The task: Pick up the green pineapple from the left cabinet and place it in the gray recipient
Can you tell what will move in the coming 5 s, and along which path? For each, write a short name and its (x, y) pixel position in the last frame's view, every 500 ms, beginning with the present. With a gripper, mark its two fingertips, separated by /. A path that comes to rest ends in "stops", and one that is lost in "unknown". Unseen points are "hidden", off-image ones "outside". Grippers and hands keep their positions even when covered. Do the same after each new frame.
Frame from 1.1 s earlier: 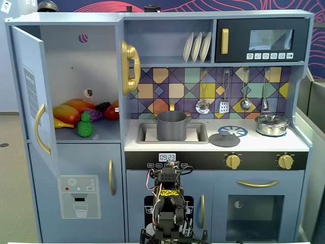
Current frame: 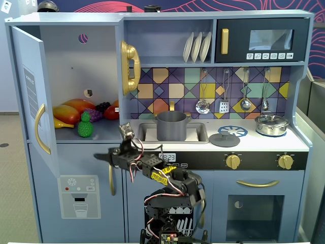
green toy pineapple: (85, 125) (85, 125) (85, 125) (86, 124) (94, 119) (116, 108) (162, 90) hidden hidden hidden hidden
black robot gripper: (93, 156)/(95, 155) (83, 145)/(85, 143) (74, 129)/(93, 126) (74, 127)/(94, 122) (84, 123)/(100, 116) (109, 113)/(123, 106) (158, 96)/(172, 94) (164, 104)/(180, 104) (161, 106)/(182, 106) (160, 108)/(182, 108) (163, 127)/(179, 127)

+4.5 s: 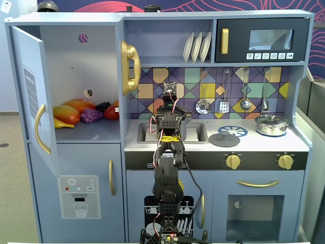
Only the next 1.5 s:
black robot gripper: (160, 108)/(182, 108) (163, 127)/(179, 127) (165, 147)/(175, 146) (168, 166)/(171, 166)

